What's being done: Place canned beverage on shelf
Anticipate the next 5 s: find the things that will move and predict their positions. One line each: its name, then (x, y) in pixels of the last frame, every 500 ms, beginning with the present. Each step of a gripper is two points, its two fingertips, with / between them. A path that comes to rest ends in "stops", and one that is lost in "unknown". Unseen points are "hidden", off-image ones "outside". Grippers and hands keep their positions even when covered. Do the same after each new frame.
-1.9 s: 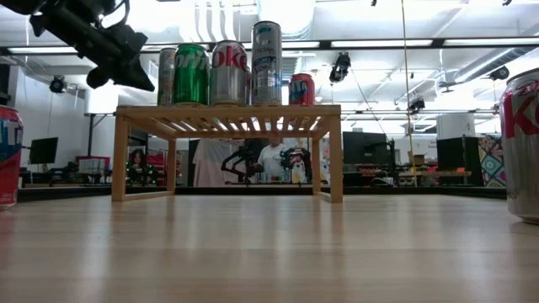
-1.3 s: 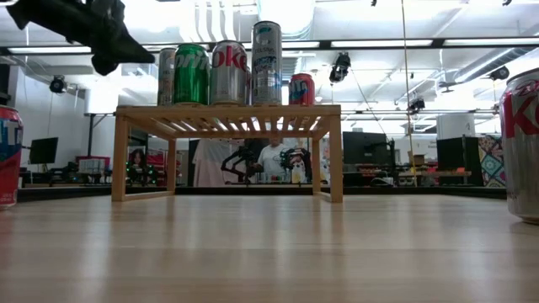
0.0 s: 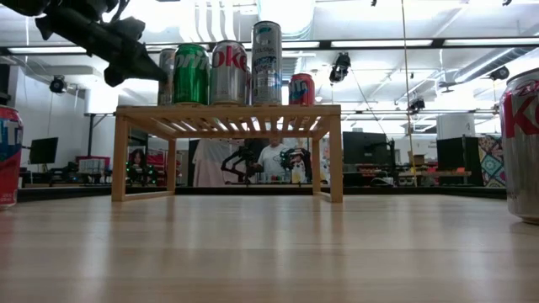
robot's left gripper: (166, 78)/(166, 78) (165, 80)/(165, 80) (163, 83)/(163, 83) (165, 87)/(165, 87) (166, 97)/(166, 97) (164, 91)/(164, 91) (170, 84)/(170, 84) (173, 87)/(173, 87) (175, 89)/(175, 89) (173, 89)/(173, 89) (162, 102)/(162, 102)

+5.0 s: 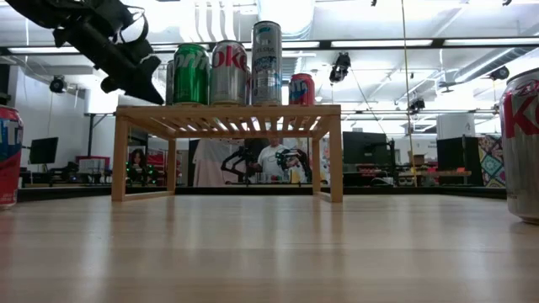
robot's left gripper: (162, 102)/(162, 102) (157, 111)/(157, 111) (176, 100)/(176, 100) (178, 116)/(178, 116) (178, 92)/(178, 92) (153, 14)/(153, 14) (155, 6)/(155, 6) (169, 12)/(171, 9) (177, 32)/(188, 34) (179, 46)/(186, 43) (183, 58)/(190, 55)
robot's right gripper: outside outside/(271, 5) outside/(271, 8) outside/(272, 8) outside/(270, 5) outside outside outside outside stops

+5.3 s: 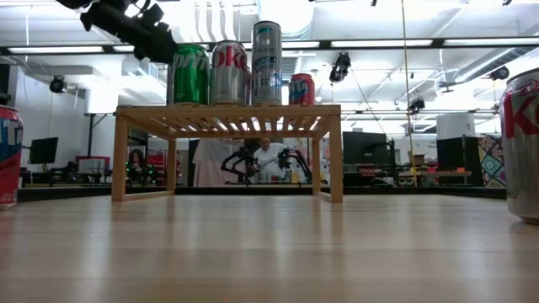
tall silver and orange Celsius can: (177, 90) (177, 90) (176, 89) (165, 80) (155, 70) (147, 61) (148, 61) (150, 62) (153, 66) stops
robot's left gripper: (181, 61)/(188, 57) (182, 70)/(189, 66) (180, 70)/(185, 67) (168, 56)/(174, 51) (162, 33)/(165, 24) (151, 35)/(157, 27) (152, 35)/(158, 26) (154, 35)/(161, 27) (159, 38)/(166, 31) (159, 40)/(165, 34) (158, 42)/(165, 36)

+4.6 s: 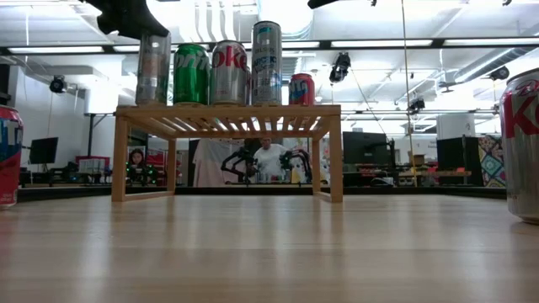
silver Diet Coke can: (537, 146) (537, 146) (537, 146) (537, 146) (537, 146) (537, 146) (537, 146) (537, 146) (537, 146) (537, 146) (523, 140)
robot's left gripper: (159, 40)/(165, 34) (158, 44)/(165, 38) (158, 44)/(165, 38) (158, 39)/(165, 32) outside outside outside outside stops
robot's right gripper: outside/(309, 6) outside/(309, 6) outside/(309, 6) outside/(309, 6) outside/(308, 2) outside outside outside outside outside outside

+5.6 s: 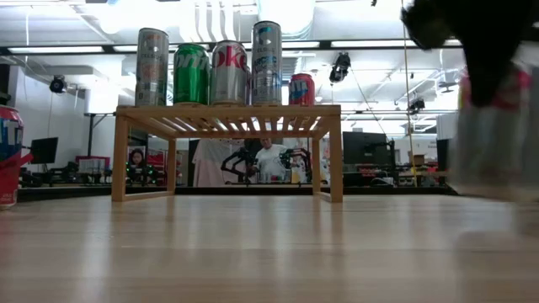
silver Diet Coke can: (494, 128) (401, 59) (332, 35) (305, 50) (278, 65) (269, 80) (273, 86) (270, 84) (261, 79) (253, 74) (233, 42)
robot's left gripper: outside outside outside (222, 37)/(226, 31) (230, 85)/(241, 89) (238, 85)/(252, 87) (253, 91)/(271, 97) (255, 88)/(276, 92) (259, 80)/(283, 84) (260, 75)/(279, 76) (216, 20)/(230, 7)
robot's right gripper: (492, 99)/(510, 115) (387, 23)/(400, 53) (309, 3)/(324, 33) (284, 60)/(299, 74) (262, 50)/(279, 63) (256, 59)/(273, 70) (263, 68)/(280, 77) (260, 70)/(279, 80) (248, 63)/(268, 76) (241, 37)/(267, 59) outside

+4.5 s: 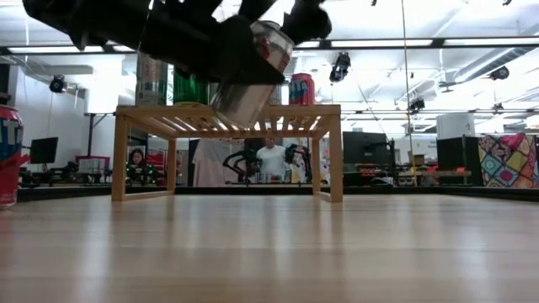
silver Diet Coke can: (253, 74) (233, 42) (214, 11) (217, 5) (226, 5) (233, 6) (233, 8) (254, 2) (245, 30) (235, 58) (229, 54)
robot's left gripper: (260, 75)/(279, 76) (216, 20)/(230, 7) outside outside (228, 2)/outside outside outside outside outside outside outside
robot's right gripper: (241, 37)/(267, 59) outside outside outside outside outside outside outside outside (217, 24)/(236, 42) (206, 10)/(223, 30)

